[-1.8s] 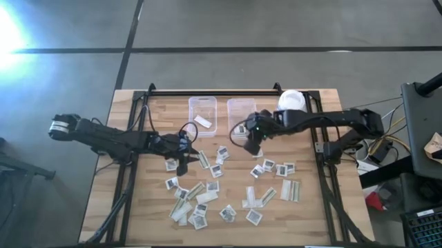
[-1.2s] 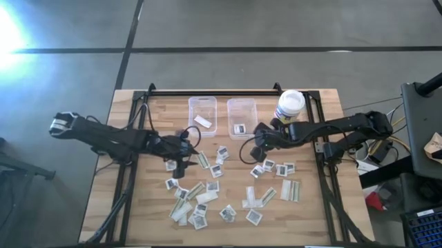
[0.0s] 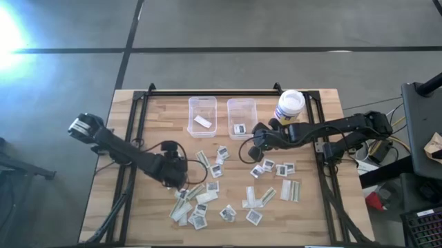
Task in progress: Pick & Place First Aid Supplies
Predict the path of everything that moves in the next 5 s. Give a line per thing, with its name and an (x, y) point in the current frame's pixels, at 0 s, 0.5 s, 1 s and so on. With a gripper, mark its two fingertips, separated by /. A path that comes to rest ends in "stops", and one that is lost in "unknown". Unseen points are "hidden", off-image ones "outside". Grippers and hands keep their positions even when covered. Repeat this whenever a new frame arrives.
robot's left gripper: (179, 156)/(179, 165) (179, 156)/(180, 164) (178, 153)/(179, 161) (175, 151)/(177, 158) (175, 152)/(176, 156) (175, 154)/(175, 154) (178, 155)/(178, 155) (176, 150)/(176, 150) (176, 147)/(176, 147) (181, 159)/(181, 165) (181, 161)/(181, 165)

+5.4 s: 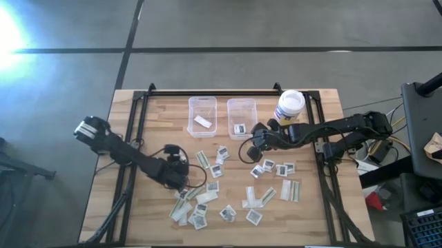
long wrapped bandage: (179, 157) (179, 157) (179, 157) (178, 155) (178, 152) hidden hidden (194, 127) (199, 123) (202, 126) (202, 127)
robot's left gripper: (181, 160)/(181, 164) (181, 158)/(181, 162) (179, 157)/(180, 159) (179, 156)/(179, 156) (180, 154)/(180, 154) (181, 148)/(181, 148) (185, 135)/(185, 135) (194, 125)/(194, 125) (198, 113)/(198, 113) (203, 112)/(203, 112) (203, 111)/(203, 115)
robot's right gripper: (251, 141)/(253, 139) (251, 141)/(253, 139) (251, 141)/(253, 139) (251, 141)/(253, 139) (251, 145)/(252, 143) (251, 153)/(252, 151) stops

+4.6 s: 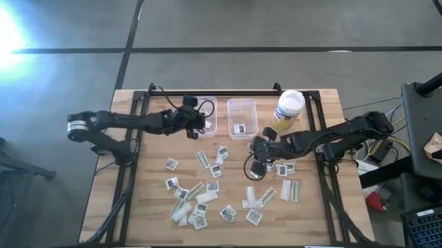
robot's left gripper: (203, 113)/(203, 113) (203, 111)/(203, 115) (200, 111)/(201, 116) (202, 138)/(202, 144) (201, 154)/(201, 160) stops
robot's right gripper: (250, 153)/(251, 151) (251, 157)/(252, 155) (258, 170)/(258, 167) (260, 173)/(261, 170) (266, 179)/(266, 173) (265, 183)/(265, 178) (255, 185)/(254, 180) (253, 181)/(253, 177) (256, 180)/(255, 175) (257, 179)/(257, 175) (258, 175)/(258, 174)

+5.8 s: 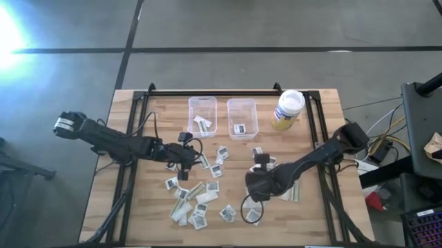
square wipe packet: (256, 169) (252, 143) (250, 127) hidden hidden hidden hidden (236, 132) stops
robot's left gripper: (202, 155)/(202, 161) (202, 155)/(202, 161) (202, 155)/(201, 161) (201, 155)/(201, 161) (201, 155)/(201, 161) (201, 155)/(201, 161) (192, 154)/(192, 160) (190, 169)/(191, 174) (192, 176)/(194, 180) (193, 182)/(195, 185) (193, 184)/(196, 187)
robot's right gripper: (253, 174)/(253, 174) (252, 149)/(252, 149) (242, 124)/(242, 124) (237, 126)/(237, 126) (237, 125)/(237, 125) (237, 126)/(238, 123) (244, 130)/(246, 125) (249, 146)/(250, 142) (248, 150)/(249, 148) stops

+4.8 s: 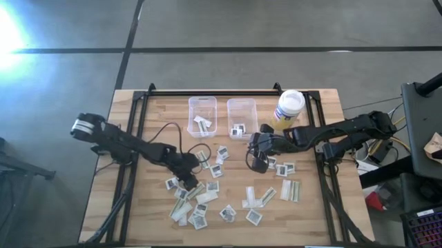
robot's left gripper: (194, 183)/(196, 186) (193, 185)/(196, 188) (195, 188)/(197, 191) (195, 189)/(196, 190) (195, 190)/(195, 190) (197, 176)/(197, 176) (196, 175)/(196, 176) (195, 179)/(197, 182) (194, 183)/(196, 186) (194, 186)/(197, 189) (194, 187)/(196, 190)
robot's right gripper: (248, 152)/(248, 149) (248, 152)/(248, 149) (248, 152)/(248, 149) (248, 152)/(248, 149) (248, 154)/(248, 151) (250, 165)/(250, 162) stops

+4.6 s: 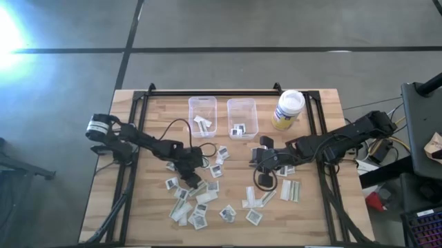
robot's left gripper: (194, 186)/(196, 189) (194, 188)/(196, 190) (194, 188)/(196, 191) (194, 190)/(196, 192) (196, 189)/(197, 190) (197, 189)/(197, 189) (197, 188)/(197, 188) (198, 186)/(198, 186) (203, 186)/(203, 188) (199, 184)/(201, 188) (201, 167)/(201, 174)

